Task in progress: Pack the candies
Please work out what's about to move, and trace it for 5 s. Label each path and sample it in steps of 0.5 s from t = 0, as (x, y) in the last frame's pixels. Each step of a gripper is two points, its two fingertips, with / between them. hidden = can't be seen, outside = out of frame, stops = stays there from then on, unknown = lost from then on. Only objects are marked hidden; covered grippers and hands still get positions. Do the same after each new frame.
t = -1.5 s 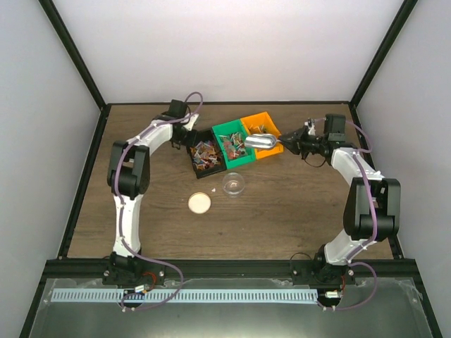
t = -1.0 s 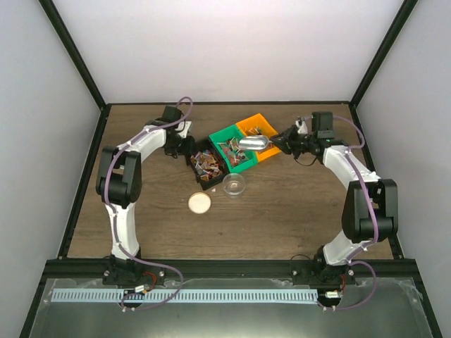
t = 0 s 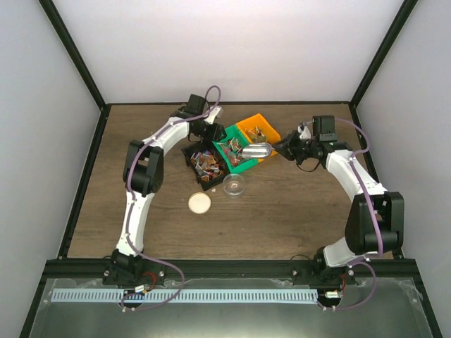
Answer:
metal scoop: (258, 151) (259, 145) (259, 140) (255, 138) (250, 136) (248, 137) (247, 139) (243, 140) (233, 139) stops
black candy bin: (206, 164) (212, 163) (217, 163) (218, 163) (218, 163) (219, 163) stops
green candy bin: (233, 149) (231, 143) (228, 138) stops
orange candy bin: (259, 135) (249, 126) (240, 117) (238, 115) (238, 115) (237, 115) (237, 115) (236, 115) (235, 114) (236, 115) (239, 116)
clear round jar: (234, 184) (238, 187) (242, 190) (242, 190) (242, 190) (243, 191) (244, 191) stops
robot's left gripper: (214, 133)/(224, 135) (212, 131)/(216, 131) (195, 131)/(214, 132) (186, 137)/(205, 138) (189, 143)/(206, 144) (198, 148)/(213, 151) (199, 153)/(208, 155) (203, 158)/(204, 158) stops
robot's right gripper: (274, 145)/(275, 147) (277, 144)/(278, 146) (275, 138)/(277, 140) (264, 133)/(265, 135) (257, 130)/(259, 132) (255, 129)/(258, 130) (249, 130)/(252, 132) (246, 132)/(249, 134) (227, 137)/(229, 138) (231, 143)/(232, 145) (234, 145)/(235, 146)

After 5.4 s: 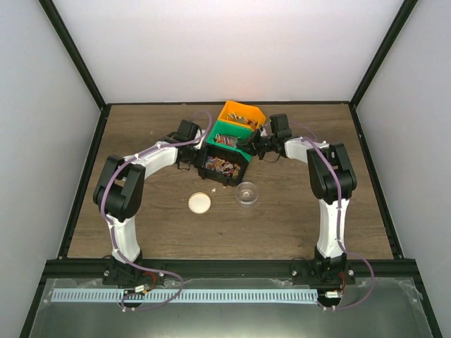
metal scoop: (233, 142) (232, 142) (233, 142) (235, 142) (244, 142) (249, 139) (238, 138) (231, 139) (235, 142) stops
robot's right gripper: (236, 146)/(237, 147) (239, 145)/(239, 147) (242, 145)/(243, 146) (244, 145)/(245, 147) (251, 137)/(252, 138) (254, 137)/(256, 139) (241, 140)/(242, 141) (237, 145)/(238, 147) (242, 149)/(243, 151) stops

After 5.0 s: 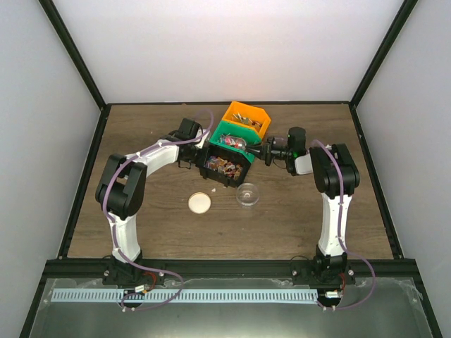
metal scoop: (235, 142) (237, 142) (239, 142) (240, 143) (243, 145) (247, 146) (253, 152) (257, 165) (261, 178) (263, 192) (263, 198)
robot's right gripper: (245, 148)/(245, 150) (249, 148)/(248, 150) (251, 145)/(251, 147) (253, 147)/(253, 148) (256, 149)/(256, 151) (260, 151)/(260, 153) (268, 158)/(268, 159) (270, 170)/(270, 172) (280, 182)/(279, 184) (278, 197)/(277, 199) (278, 198)/(277, 200)

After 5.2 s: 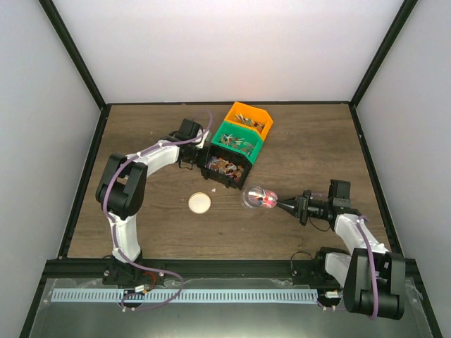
metal scoop: (264, 198) (266, 195) (269, 191) (271, 185) (266, 172) (257, 160) (250, 156) (246, 154) (246, 151) stops
robot's left gripper: (207, 159)/(210, 159) (207, 159)/(210, 159) (207, 159)/(210, 159) (206, 159)/(209, 160) (212, 146)/(224, 148) (232, 152)/(233, 152) (233, 151)/(234, 152) (233, 149)/(233, 149) stops
robot's right gripper: (278, 201)/(277, 203) (280, 194)/(280, 196) (282, 194)/(282, 196) (285, 190)/(286, 192) (282, 174)/(282, 176) (273, 161)/(273, 163) (267, 157)/(267, 159) (262, 156)/(262, 158) (262, 147)/(262, 152) stops

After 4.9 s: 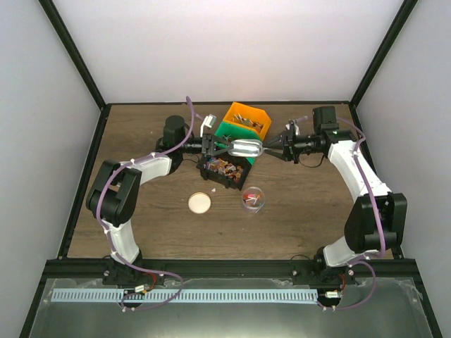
metal scoop: (247, 148) (247, 150) (248, 149) (248, 153) (247, 156) (247, 159) (249, 163) (251, 167) (247, 166) (230, 167) (212, 172)
black candy bin: (225, 168) (225, 168) (225, 168) (225, 168) (225, 168) (225, 168) (228, 169) (232, 170) (232, 171) (225, 172) (218, 177)
green candy bin: (236, 142) (236, 142) (236, 142) (236, 142) (236, 142) (236, 142) (237, 142) (239, 143) (239, 143) (234, 145) (229, 150)
orange candy bin: (247, 120) (247, 120) (247, 120) (247, 120) (247, 120) (247, 120) (247, 120) (246, 120) (246, 120) (244, 122) (241, 127)
robot's left gripper: (234, 147)/(234, 146) (234, 148)/(234, 148) (235, 149)/(235, 149) (228, 146)/(229, 144) (198, 140)/(206, 139) (191, 152)/(200, 150) (197, 159)/(207, 157) (198, 160)/(208, 159) (199, 161)/(209, 159) (198, 161)/(208, 159) (191, 159)/(202, 156)
robot's right gripper: (263, 146)/(265, 151) (264, 149)/(266, 153) (265, 149)/(266, 151) (267, 150)/(268, 152) (262, 150)/(263, 152) (250, 151)/(252, 152) (251, 156)/(253, 157) (254, 162)/(257, 163) (245, 160)/(248, 161) (228, 162)/(230, 163) (218, 173)/(220, 174)

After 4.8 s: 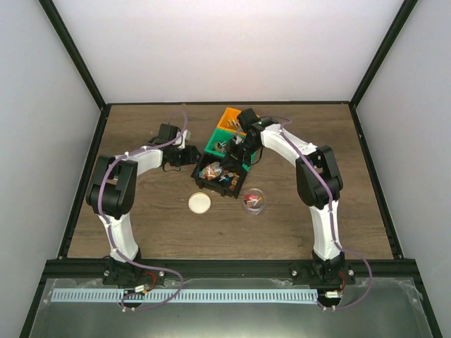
metal scoop: (213, 170) (210, 175) (211, 178) (215, 179) (221, 182) (225, 179) (230, 174) (236, 176) (243, 177) (247, 179) (249, 182)
black candy bin: (219, 175) (215, 181) (215, 185) (217, 186) (218, 186) stops
green candy bin: (230, 148) (228, 153) (230, 157) (232, 158) (232, 158) (234, 157) stops
orange candy bin: (240, 125) (242, 131) (245, 135) (247, 136) stops
cream round lid: (199, 203) (194, 211) (192, 215) stops
robot's right gripper: (220, 167)/(222, 168) (218, 175)/(220, 177) (223, 174)/(224, 176) (229, 175)/(230, 176) (234, 177)/(235, 179) (240, 175)/(241, 177) (245, 170)/(246, 171) (253, 175)/(253, 177) (260, 177)/(260, 179) (267, 179)/(267, 181) (267, 182)/(267, 184)

